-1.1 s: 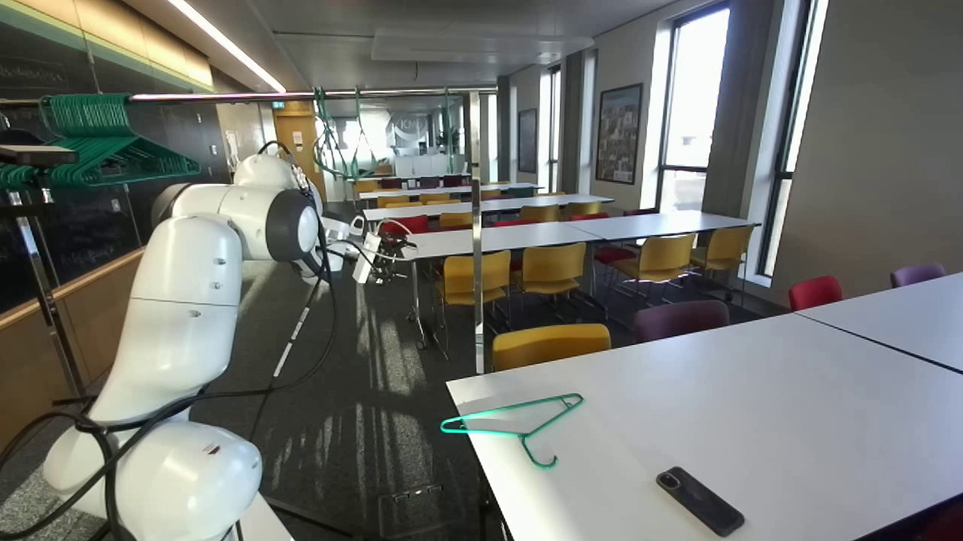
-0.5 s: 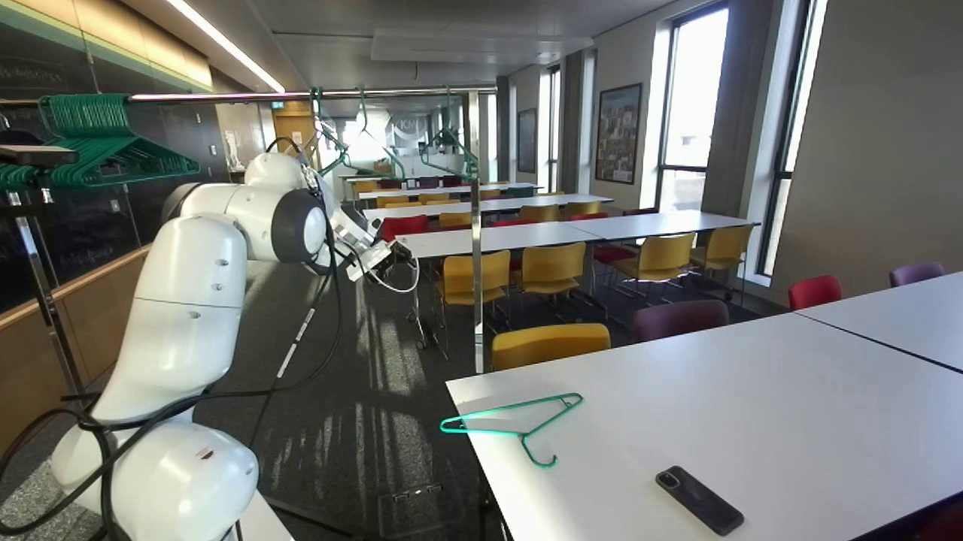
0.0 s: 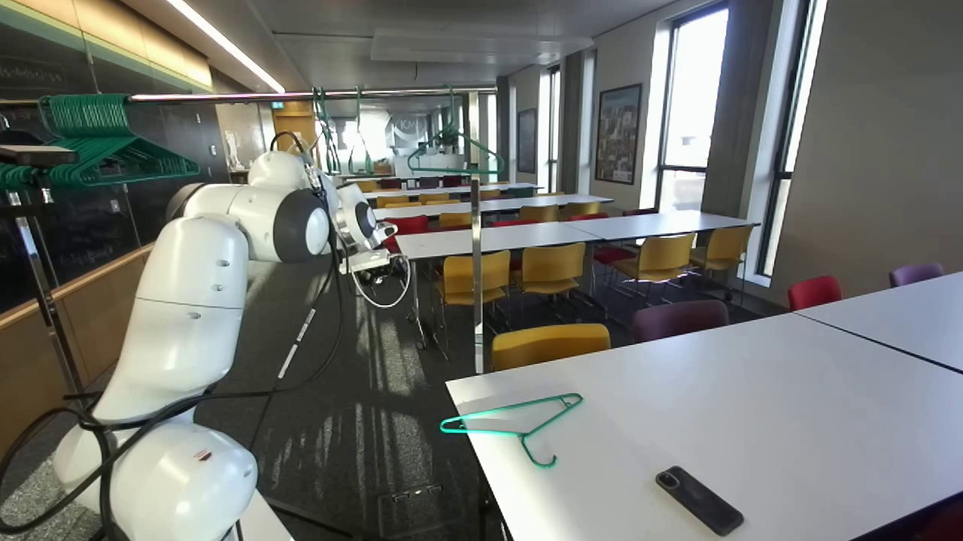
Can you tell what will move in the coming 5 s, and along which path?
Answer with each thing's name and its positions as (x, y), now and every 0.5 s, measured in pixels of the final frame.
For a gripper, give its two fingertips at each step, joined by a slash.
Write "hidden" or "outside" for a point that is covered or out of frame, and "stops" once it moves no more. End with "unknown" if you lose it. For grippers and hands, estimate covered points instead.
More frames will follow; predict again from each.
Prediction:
green plastic hanger: (322, 143) (322, 143) (323, 143) (322, 143) (322, 143) (322, 143) (323, 143) (324, 143) (329, 142) (338, 142) (345, 144)
green plastic hanger: (331, 143) (331, 143) (331, 143) (331, 143) (330, 143) (330, 143) (330, 143) (332, 143) (339, 142) (350, 142) (355, 145)
gripper: (406, 288)/(380, 294) (406, 288)/(380, 294) (398, 316)/(371, 318) (357, 335)/(328, 339) (327, 303)/(299, 314) (329, 272)/(301, 284) (332, 251)/(303, 260) (331, 240)/(302, 248) (351, 220)/(323, 228) (372, 214)/(344, 221) (385, 217)/(356, 220)

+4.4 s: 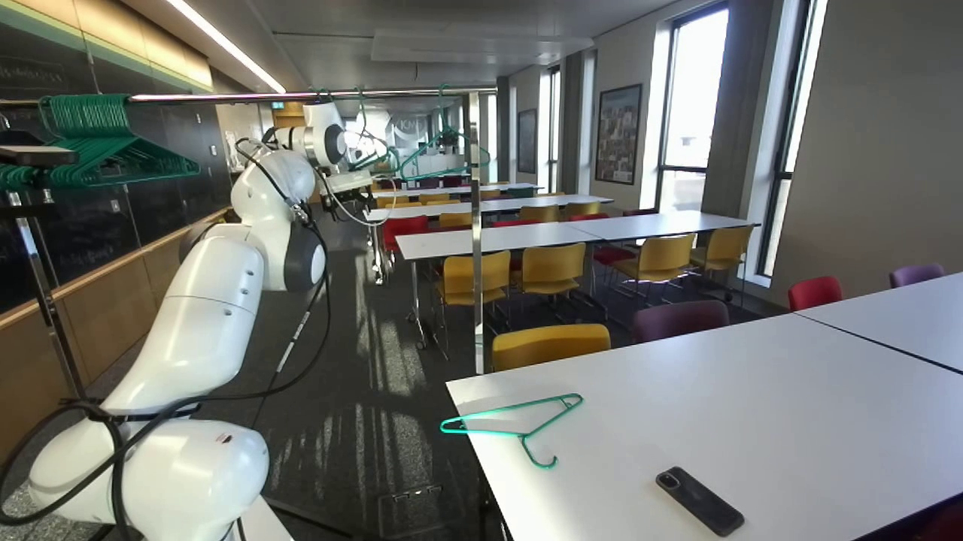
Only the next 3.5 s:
green plastic hanger: (369, 141) (365, 142) (362, 142) (358, 143) (352, 143) (347, 143) stops
gripper: (368, 214)/(340, 221) (382, 217)/(354, 220) (378, 224)/(349, 227) (356, 234)/(327, 238) (353, 228)/(326, 237) (328, 220)/(301, 233) (312, 279)/(279, 284) (308, 322)/(273, 321)

